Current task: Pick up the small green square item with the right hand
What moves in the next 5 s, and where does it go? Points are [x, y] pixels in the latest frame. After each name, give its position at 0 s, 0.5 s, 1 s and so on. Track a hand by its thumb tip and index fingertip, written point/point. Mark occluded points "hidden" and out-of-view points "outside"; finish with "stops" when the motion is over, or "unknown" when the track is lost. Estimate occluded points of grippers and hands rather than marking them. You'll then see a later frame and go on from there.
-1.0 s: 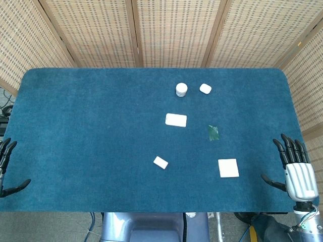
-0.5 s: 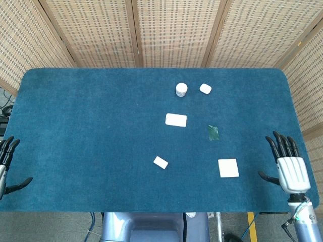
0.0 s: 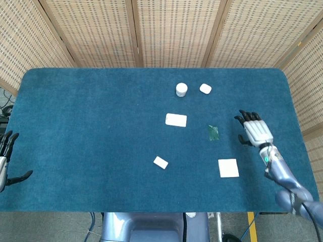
left robot hand: [32, 171]/[19, 134] [34, 166]/[20, 129] [34, 165]/[21, 128] [34, 166]/[21, 129] [36, 167]/[23, 130] [36, 167]/[23, 130] [35, 166]/[23, 130] [36, 167]/[24, 130] stops
right robot hand: [239, 135]/[235, 117] [227, 122]/[223, 115] [215, 127]/[213, 122] [218, 127]/[215, 125] [207, 134]/[208, 131] [214, 135]/[208, 119] [218, 130]/[216, 121] [217, 129]/[216, 123] [217, 129]/[216, 126] [216, 130]/[216, 127] [213, 134]/[213, 130]

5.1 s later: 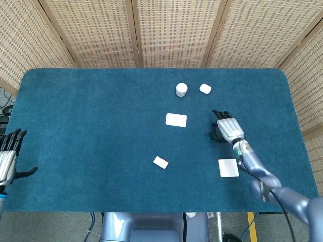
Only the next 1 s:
small green square packet: [210, 134] [243, 165] [247, 146]
left robot hand: [38, 168]/[27, 131] [38, 174]/[28, 136] [36, 176]/[23, 138]
right robot hand: [212, 135]/[213, 131] [250, 165]/[249, 161] [255, 175]/[257, 147]

